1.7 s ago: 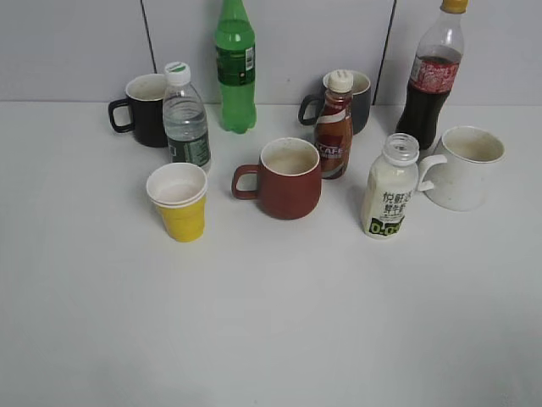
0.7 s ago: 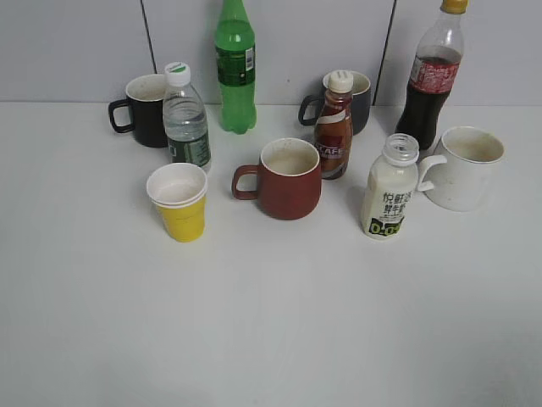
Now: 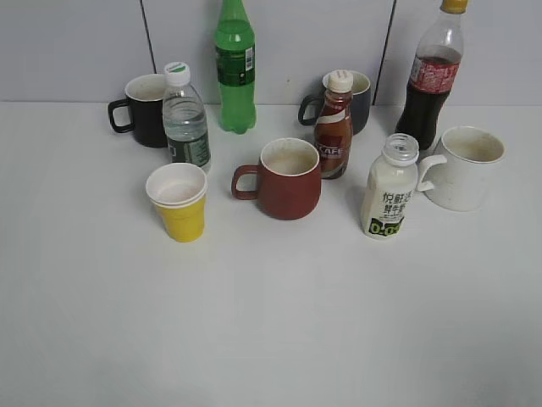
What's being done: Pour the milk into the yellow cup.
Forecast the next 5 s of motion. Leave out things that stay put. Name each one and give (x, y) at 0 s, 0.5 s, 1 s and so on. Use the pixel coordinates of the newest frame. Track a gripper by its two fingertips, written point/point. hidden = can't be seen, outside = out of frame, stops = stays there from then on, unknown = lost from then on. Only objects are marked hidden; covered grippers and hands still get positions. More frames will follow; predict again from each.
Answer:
yellow paper cup: (179, 202) (179, 202) (179, 202) (179, 202) (179, 202) (179, 202) (179, 202) (183, 200) (188, 197) (192, 195) (195, 196)
robot's left gripper: outside outside outside (37, 159)/(57, 161) (83, 232)/(109, 241) (112, 214)/(148, 233) (106, 206)/(141, 225) (138, 190)/(167, 216) (162, 193)/(187, 218) (188, 193)/(210, 217) (202, 188)/(224, 209)
robot's right gripper: outside outside outside (426, 123)/(467, 115) (407, 197)/(445, 186) (385, 236)/(427, 222) (387, 238)/(428, 225) (388, 237)/(430, 225) (389, 237)/(431, 225) (389, 222)/(431, 211) (384, 208)/(426, 198)

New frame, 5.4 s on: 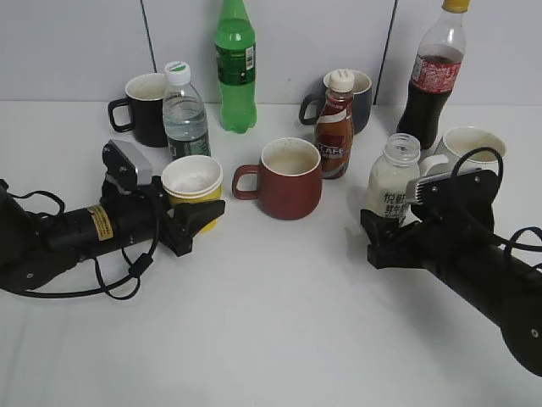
yellow paper cup: (194, 194) (194, 182) (190, 174) (197, 156) (226, 149) (256, 167) (264, 179) (269, 183) (271, 181) (273, 185) (273, 186)
milk bottle: (390, 187) (390, 187) (392, 187) (378, 154) (342, 101) (322, 107) (326, 111) (327, 108) (326, 104) (326, 99) (326, 98)
robot's left gripper: (204, 190)/(221, 206) (206, 178)/(222, 194) (203, 167)/(220, 184) (203, 143)/(221, 161) (234, 146)/(253, 164) (272, 173)/(289, 195) (277, 177)/(293, 199) (283, 177)/(300, 199) (286, 182)/(301, 205) stops
robot's right gripper: (368, 216)/(412, 205) (364, 188)/(406, 181) (369, 189)/(402, 184) (363, 162)/(395, 149) (319, 108)/(345, 82) (302, 123)/(316, 85) (305, 121)/(311, 80) (306, 119)/(307, 77) (306, 113)/(303, 72) (307, 107)/(302, 67) (307, 106)/(302, 66)

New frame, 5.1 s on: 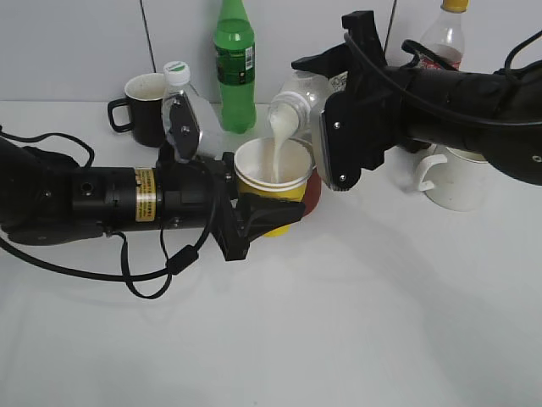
yellow paper cup: (273, 186) (273, 186) (266, 173) (237, 176) (205, 182) (174, 188) (175, 193) (177, 198) stops
milk bottle: (326, 98) (327, 100) (323, 104) (339, 128) (359, 156) (379, 182) stops
robot's left gripper: (286, 185)/(301, 209) (286, 185)/(301, 210) (286, 174)/(301, 197) (214, 136)/(231, 152) (179, 159)/(196, 174) (185, 186)/(202, 198) (186, 197)/(205, 213) (175, 203)/(200, 222) (153, 211)/(180, 233) (79, 201)/(117, 216) (0, 218)/(56, 224)
robot's right gripper: (307, 106)/(302, 65) (307, 106)/(303, 65) (300, 106)/(309, 64) (320, 79)/(350, 56) (364, 146)/(394, 132) (355, 187)/(383, 177) (356, 189)/(384, 179) (353, 190)/(386, 179) (363, 202)/(400, 189) (374, 217)/(413, 206) (420, 217)/(469, 205)

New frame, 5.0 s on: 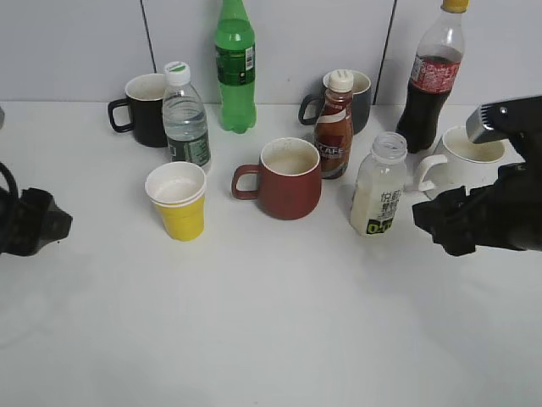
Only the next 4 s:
robot's left gripper: (11, 217)/(65, 223) outside outside stops
robot's right gripper: (416, 215)/(464, 203) (496, 272)/(540, 254) outside outside outside outside outside stops

